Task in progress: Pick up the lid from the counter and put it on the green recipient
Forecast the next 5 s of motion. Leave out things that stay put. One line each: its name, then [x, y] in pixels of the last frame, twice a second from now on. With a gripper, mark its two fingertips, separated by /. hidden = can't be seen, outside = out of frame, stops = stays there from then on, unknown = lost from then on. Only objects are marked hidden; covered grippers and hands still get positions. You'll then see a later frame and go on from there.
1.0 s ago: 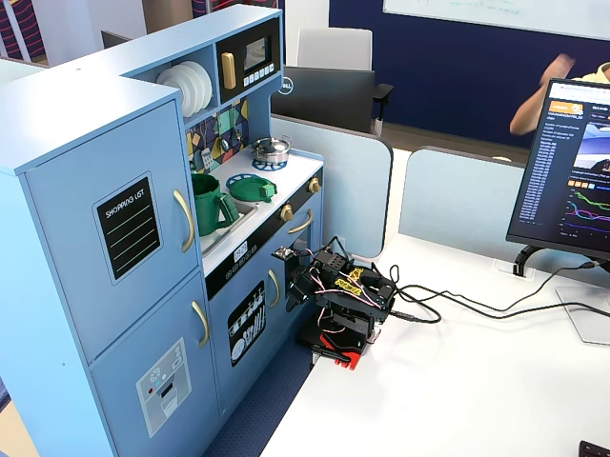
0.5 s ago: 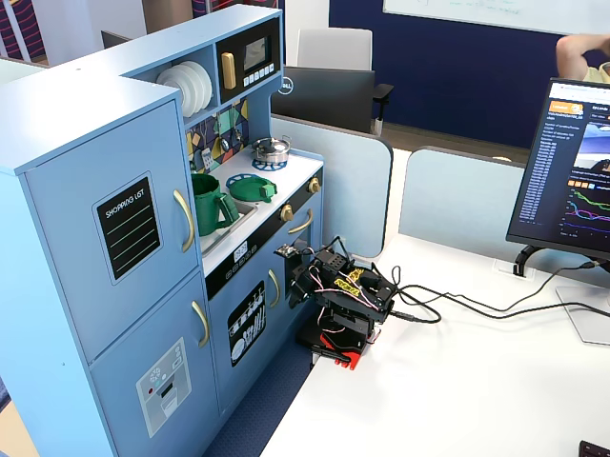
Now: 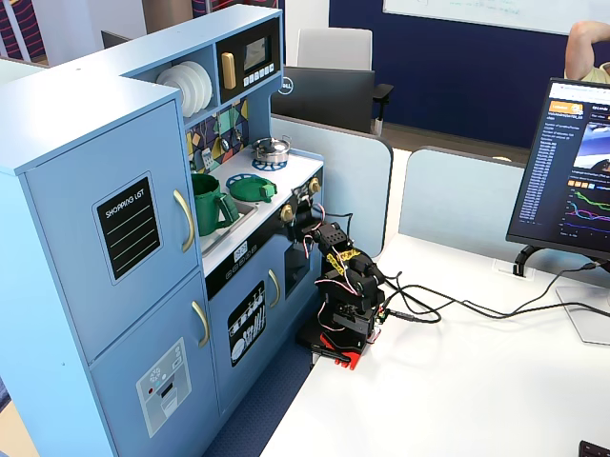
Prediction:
green lid: [253, 189] [253, 189] [252, 189] [246, 187] [229, 174] [212, 161] [208, 169] [204, 176] [202, 181] stops
black robot gripper: [274, 233]/[278, 230] [257, 206]/[261, 203] [253, 194]/[263, 187] [250, 189]/[258, 183] [235, 175]/[243, 170] [220, 162]/[229, 156] [215, 170]/[224, 163] [210, 177]/[219, 170] [212, 184]/[223, 174] [224, 188]/[240, 173] [253, 243]/[265, 233]

